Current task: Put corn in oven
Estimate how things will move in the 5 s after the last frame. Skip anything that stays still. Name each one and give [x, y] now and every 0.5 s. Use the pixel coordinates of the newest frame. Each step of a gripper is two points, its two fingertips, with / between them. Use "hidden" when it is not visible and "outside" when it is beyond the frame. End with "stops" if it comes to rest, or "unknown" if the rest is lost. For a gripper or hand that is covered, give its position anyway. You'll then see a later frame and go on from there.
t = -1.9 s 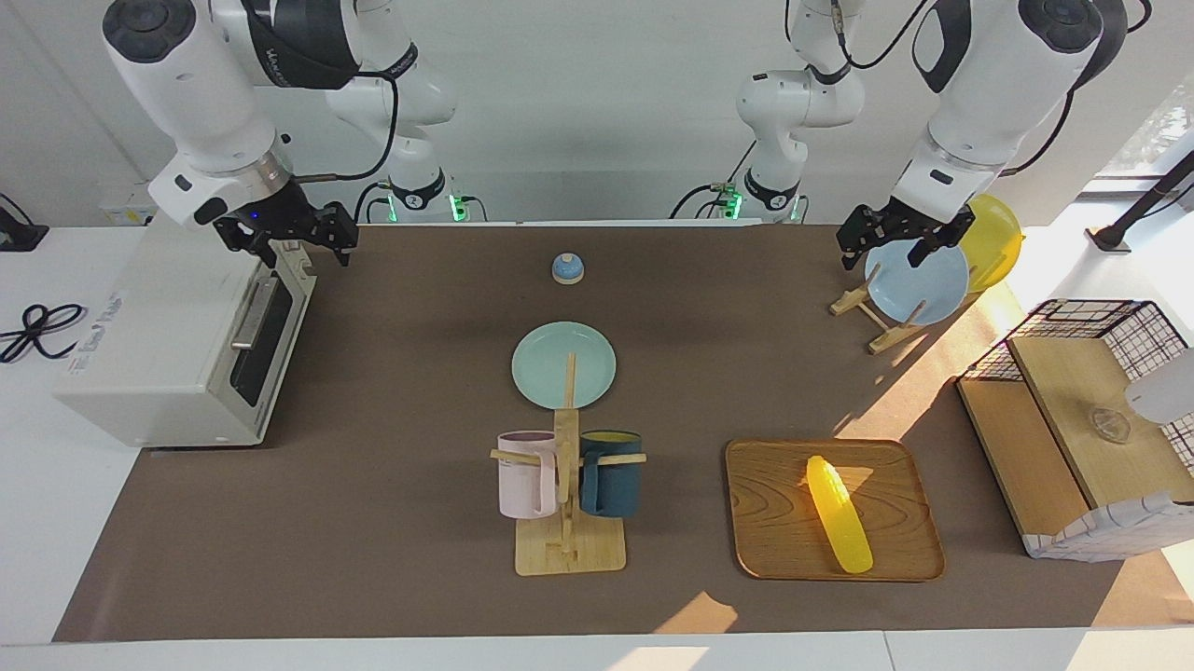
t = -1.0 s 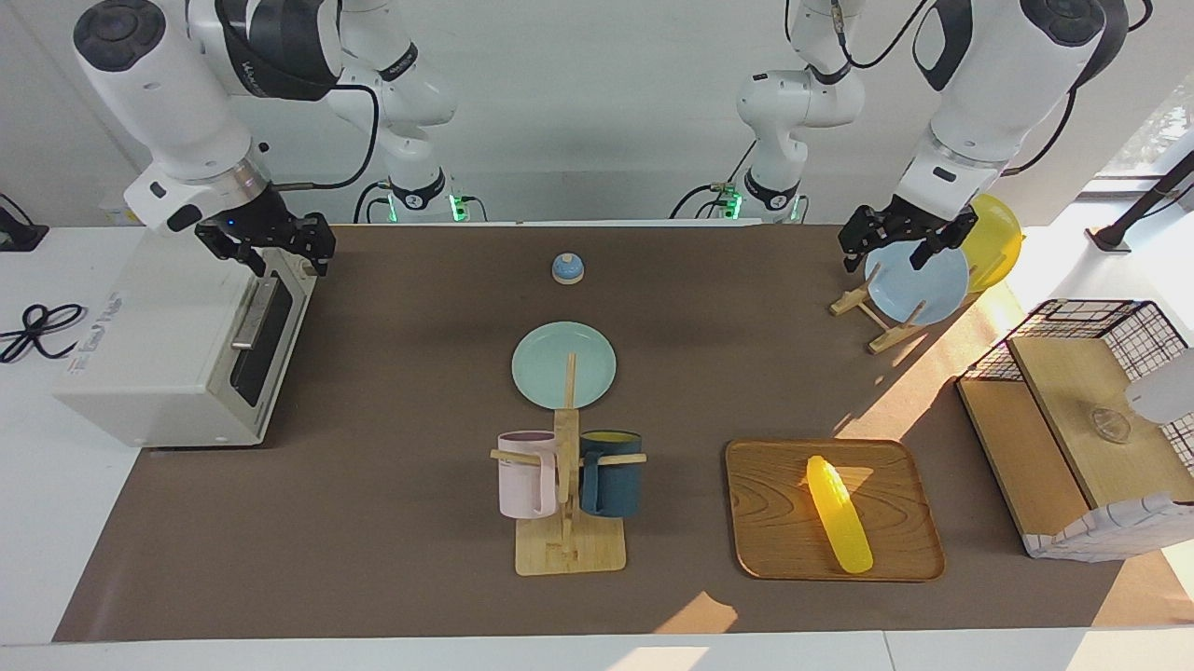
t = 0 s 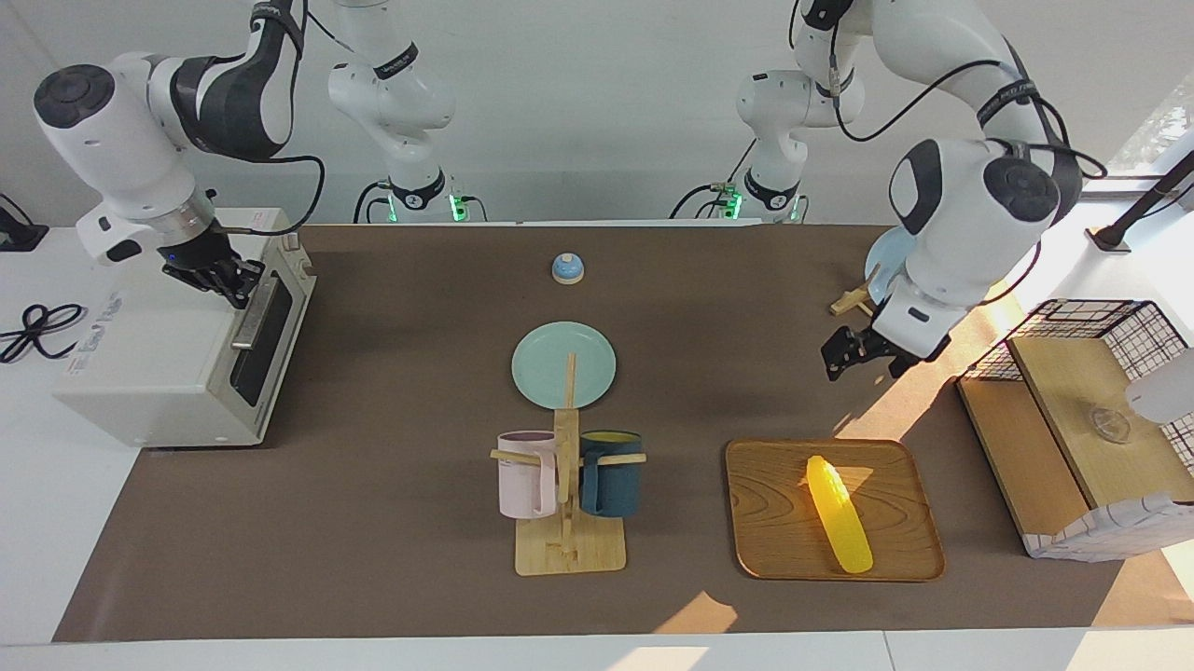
yellow corn cob: [840, 513] [840, 513] [840, 513] [840, 514] [758, 449] [677, 385] [596, 323] [572, 343] [566, 363] stops
oven door with glass window: [267, 341] [267, 341] [267, 341] [269, 341] [288, 350] [306, 359] [325, 367] stops
robot's left gripper: [834, 393]/[891, 389] [815, 496]/[871, 500] [814, 510]/[870, 516] [824, 515]/[859, 518] [821, 447]/[857, 449] [674, 334]/[707, 335] [570, 320]/[599, 323] [542, 346]/[571, 350] [547, 354]/[587, 358] [630, 337]/[683, 336] [811, 321]/[870, 321]
robot's right gripper: [239, 304]/[240, 304] [241, 307]/[242, 307] [245, 310]/[246, 310] [261, 315]/[261, 315] [355, 359]/[355, 359] [377, 381]/[378, 381] [389, 388]/[390, 388] [382, 370]/[386, 370] [326, 346]/[366, 350] [348, 347]/[392, 348] [429, 334]/[487, 333]

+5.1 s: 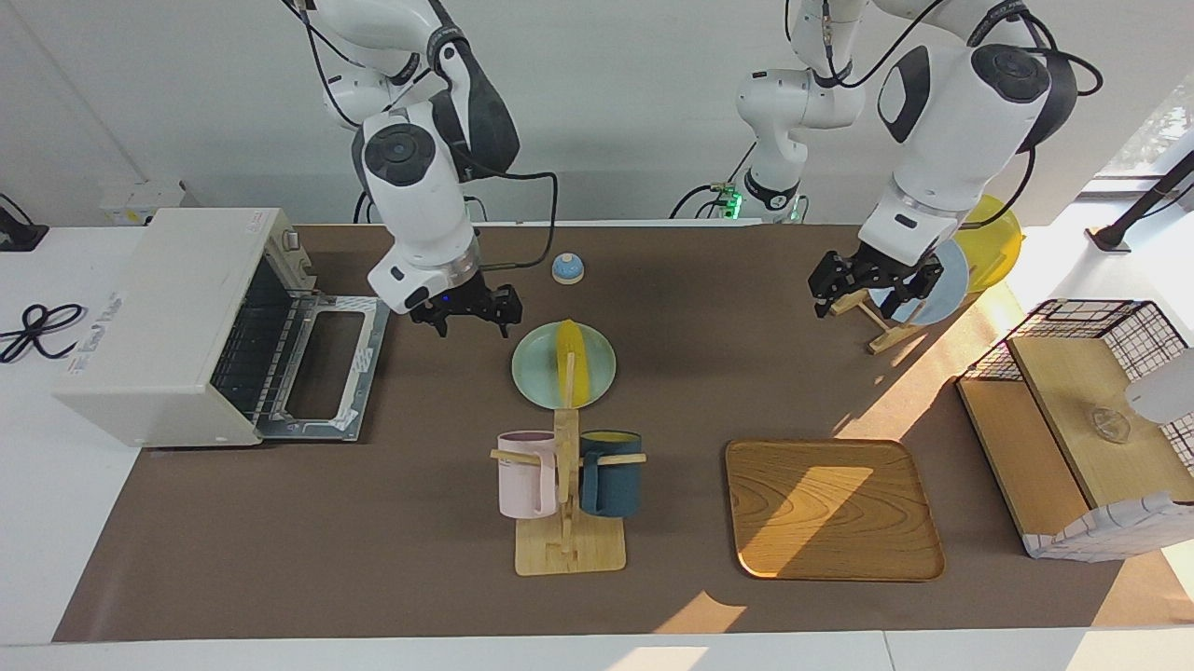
yellow corn cob: [571, 363] [571, 363] [571, 363] [563, 363] [545, 360] [484, 354] [391, 346] [268, 350] [244, 356] [247, 354] [259, 354]
light green plate: [563, 365] [563, 365] [563, 365] [559, 364] [550, 362] [497, 358] [409, 353] [289, 355] [266, 359] stops
robot's left gripper: [825, 313]/[886, 313] [845, 261]/[908, 259] stops
robot's right gripper: [445, 334]/[502, 334] [565, 330]/[618, 333] [601, 365]/[648, 369] [612, 369]/[620, 370] [601, 360]/[603, 361] [540, 353]/[542, 354] [406, 341]/[408, 341] [327, 347]/[329, 347] [316, 351]/[318, 351] [309, 349]/[315, 349] [300, 349]/[323, 348]

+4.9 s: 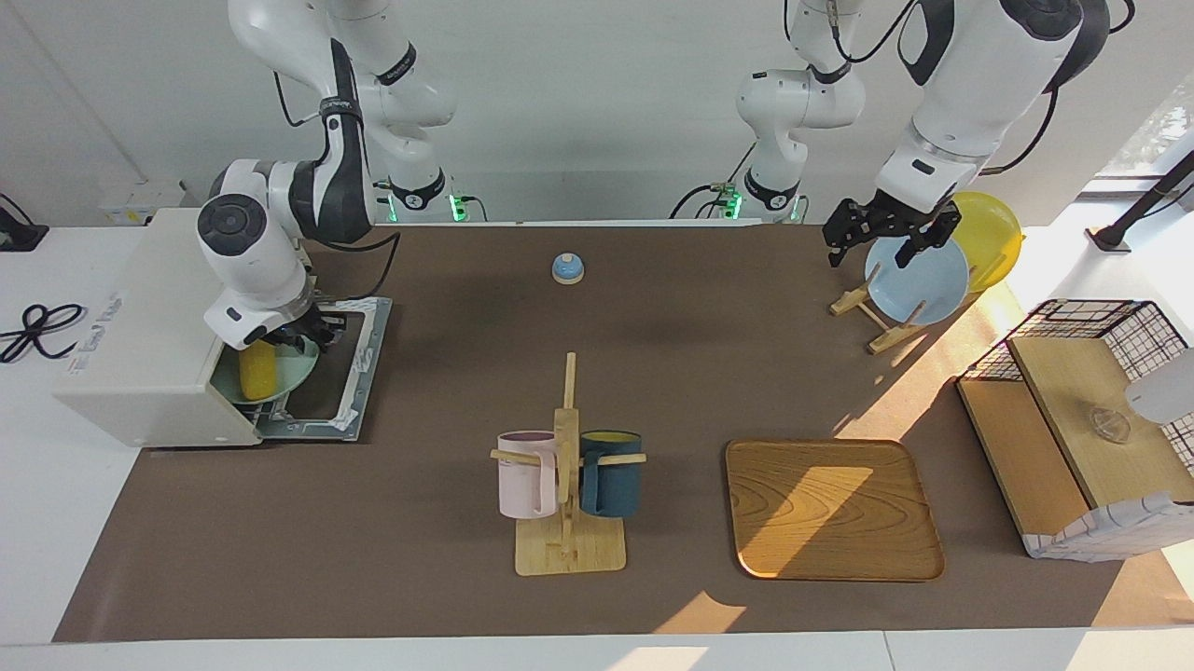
yellow corn cob: [259, 354] [259, 354] [259, 354] [259, 354] [259, 354] [258, 353] [250, 351] [234, 350] hidden hidden hidden
light green plate: [263, 356] [263, 356] [263, 356] [263, 356] [263, 356] [262, 356] [255, 354] [234, 352] hidden hidden hidden
oven door with glass window: [325, 367] [325, 367] [325, 367] [325, 367] [324, 367] [323, 366] [318, 361] [294, 349] [270, 341] stops
robot's right gripper: [301, 350]/[324, 349] [350, 352]/[353, 352] [394, 369]/[395, 369] [384, 370]/[384, 370] [383, 371]/[383, 371] [378, 372]/[378, 372] [361, 357]/[362, 357] [306, 336]/[307, 336] [271, 324]/[272, 324] [262, 309]/[268, 309] [246, 282]/[305, 273]

